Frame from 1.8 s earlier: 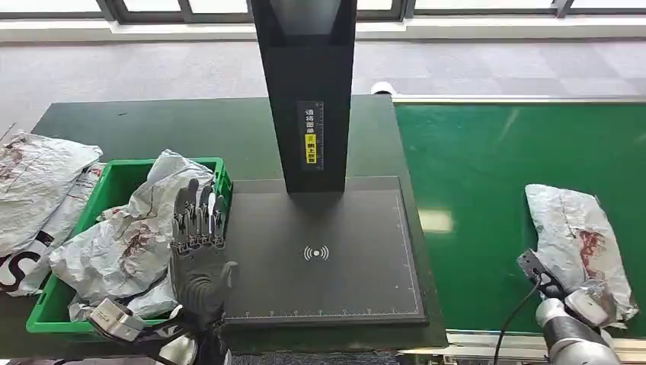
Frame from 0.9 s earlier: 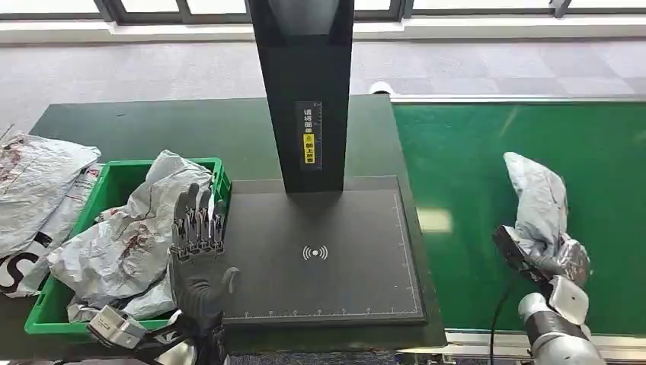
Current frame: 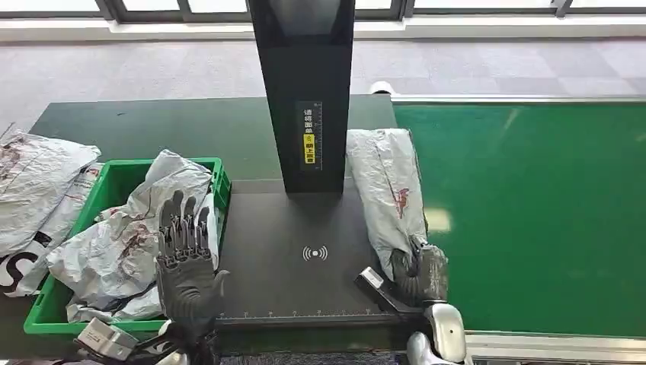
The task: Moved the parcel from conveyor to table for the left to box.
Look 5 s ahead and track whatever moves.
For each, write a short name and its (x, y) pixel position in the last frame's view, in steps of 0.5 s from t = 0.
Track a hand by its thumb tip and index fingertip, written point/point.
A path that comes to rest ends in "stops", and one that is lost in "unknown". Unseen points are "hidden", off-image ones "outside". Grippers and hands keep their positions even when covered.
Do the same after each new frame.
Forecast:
white plastic parcel with red print: (387, 203) (360, 209) (334, 214) (318, 218) (310, 221) (311, 240) (319, 265) (320, 265) (321, 266) (320, 268) (317, 269)
left robot hand: (226, 272)/(205, 208) (225, 273)/(204, 208) (224, 273)/(202, 209) (227, 273)/(204, 209) (231, 273)/(206, 210) (237, 271)/(210, 210) (254, 268)/(218, 209) (289, 262)/(252, 202) (313, 256)/(295, 204) (316, 255)/(304, 229) (318, 254)/(311, 240)
right robot hand: (397, 253)/(415, 239) (363, 264)/(379, 246) (329, 276)/(343, 253) (314, 284)/(330, 246) (310, 289)/(332, 229) (322, 284)/(362, 212) (363, 266)/(442, 200) (403, 264)/(534, 207) (418, 271)/(583, 220) (414, 268)/(574, 216) (408, 266)/(564, 213)

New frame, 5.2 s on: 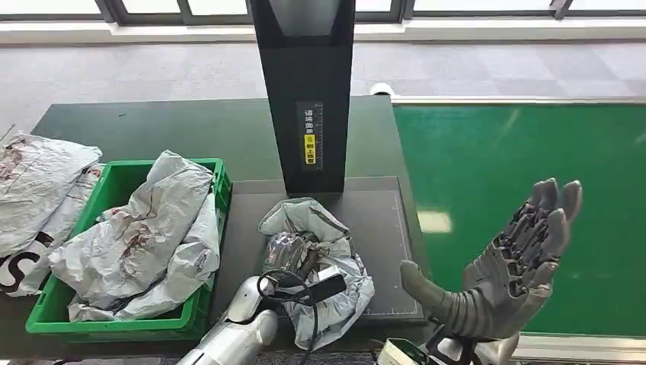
white plastic parcel with red print: (316, 269) (300, 225) (230, 194) (170, 179) (144, 189) (142, 199) (140, 209) (149, 213) stops
left robot hand: (319, 253)/(313, 240) (300, 219)/(295, 204) (227, 189)/(215, 176) (164, 170)/(150, 160) (136, 173)/(122, 163) (134, 180)/(118, 171) (132, 188)/(114, 178) (165, 198)/(144, 190) (168, 204)/(148, 198) (157, 212)/(135, 207) (125, 216)/(95, 215)
right robot hand: (406, 265)/(559, 212) (412, 263)/(563, 212) (416, 258)/(570, 207) (418, 255)/(573, 203) (419, 255)/(573, 203) (420, 254)/(575, 204) (422, 253)/(576, 206) (418, 251)/(566, 201) (415, 249)/(554, 199) (411, 248)/(540, 196) (418, 247)/(546, 196)

